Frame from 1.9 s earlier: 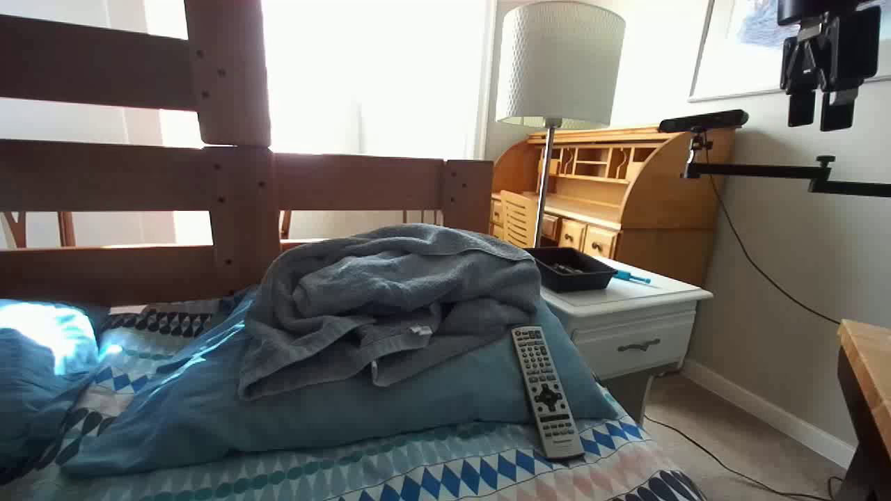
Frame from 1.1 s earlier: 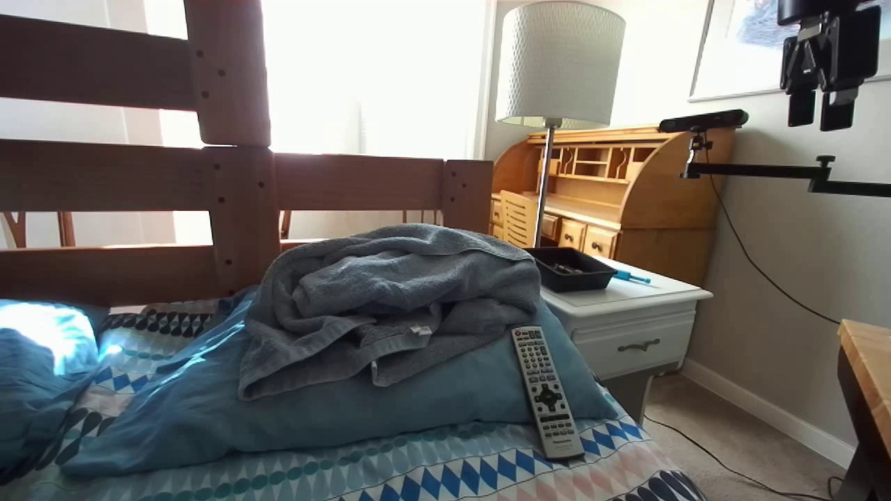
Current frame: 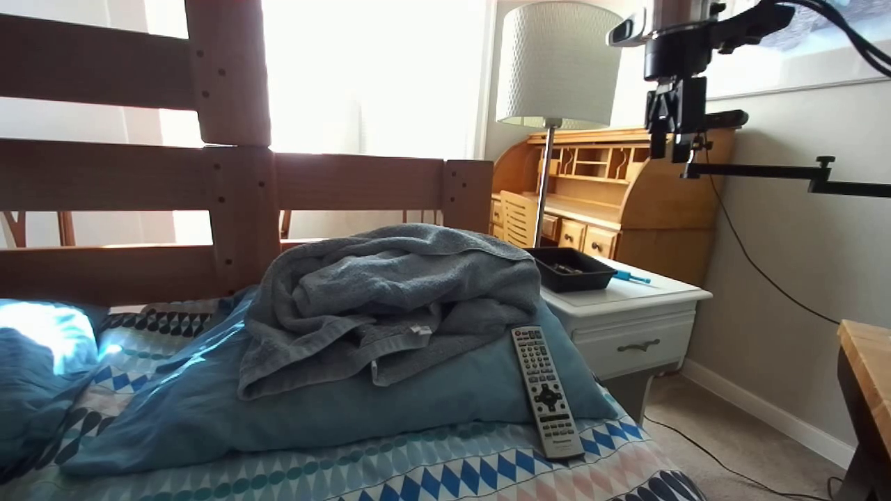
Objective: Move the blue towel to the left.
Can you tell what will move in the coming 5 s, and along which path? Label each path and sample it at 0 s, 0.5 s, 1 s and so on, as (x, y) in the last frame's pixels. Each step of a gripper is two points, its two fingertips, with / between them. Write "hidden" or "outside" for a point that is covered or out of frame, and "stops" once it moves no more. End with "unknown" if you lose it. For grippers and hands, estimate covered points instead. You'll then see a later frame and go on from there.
gripper: (657, 158)/(677, 163) (590, 170)/(608, 178) (555, 185)/(566, 196) (538, 210)/(545, 223) (520, 219)/(522, 237) (505, 240)/(506, 255) (499, 257)/(499, 261) (499, 251)/(499, 263) (496, 240)/(499, 266) (494, 252)/(495, 275) (489, 266)/(490, 275)

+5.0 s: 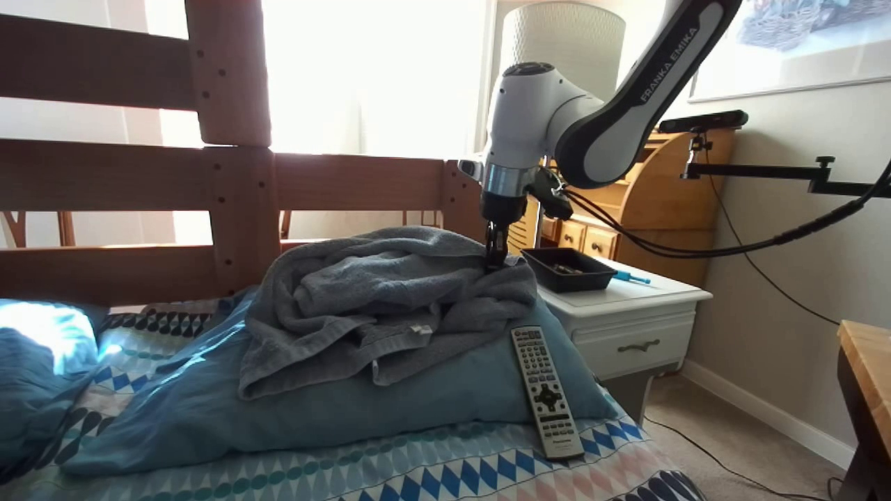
blue towel: (387, 303) (384, 303) (374, 305) (370, 305) (365, 305) (365, 305) (365, 305) (364, 305) (359, 310) (318, 361) (271, 380)
gripper: (489, 266)/(490, 275) (486, 270)/(486, 274) (459, 278)/(460, 283) (424, 286)/(427, 291) (410, 278)/(413, 283) (411, 273)/(415, 278) (410, 269)/(414, 273) (410, 269)/(415, 273) (395, 277)/(401, 282) (312, 268)/(322, 276) (263, 288)/(275, 297)

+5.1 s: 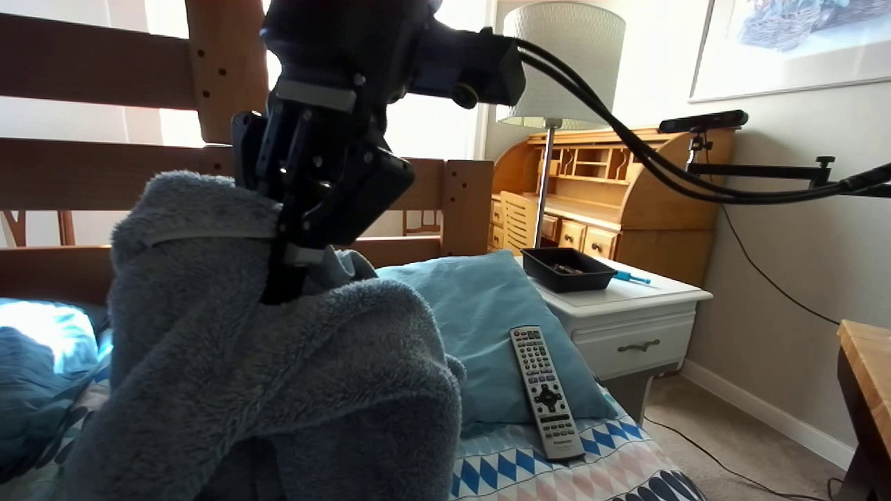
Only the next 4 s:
blue towel: (265, 383) (226, 408) (150, 438) (109, 467) (80, 485) (115, 496) (137, 498) (145, 498) (146, 498)
gripper: (262, 291)/(274, 300) (218, 318)/(232, 328) (71, 351)/(91, 363) outside outside outside outside outside outside

